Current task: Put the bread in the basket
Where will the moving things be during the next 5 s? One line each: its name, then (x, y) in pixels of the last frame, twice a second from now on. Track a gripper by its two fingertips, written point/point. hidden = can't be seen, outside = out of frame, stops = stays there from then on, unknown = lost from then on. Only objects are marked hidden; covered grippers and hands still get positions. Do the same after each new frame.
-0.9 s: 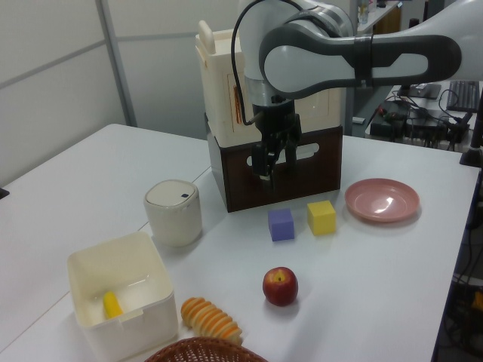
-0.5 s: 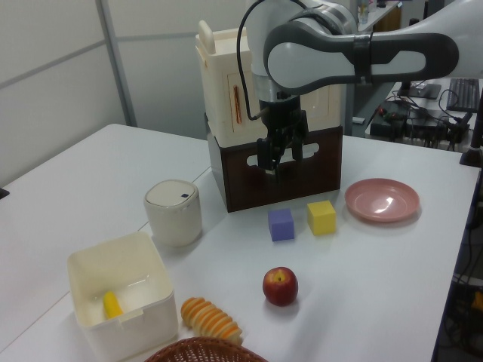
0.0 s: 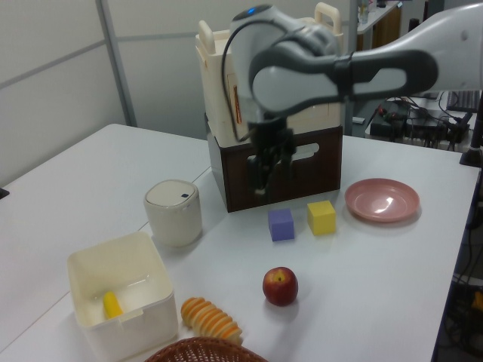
striped bread roll: (211, 321) (211, 321) (211, 321) (211, 322) (215, 319) (224, 306) (224, 319) hidden (211, 359) (215, 358) (216, 358)
gripper: (287, 176)/(267, 199) (255, 221)/(235, 244) (229, 273)/(208, 298) (219, 301)/(197, 328) (215, 311)/(202, 330) (225, 296)/(216, 308) (230, 297)/(222, 310) (215, 339)/outside (211, 297)/(189, 336) (240, 204)/(217, 230) (283, 164)/(259, 186)

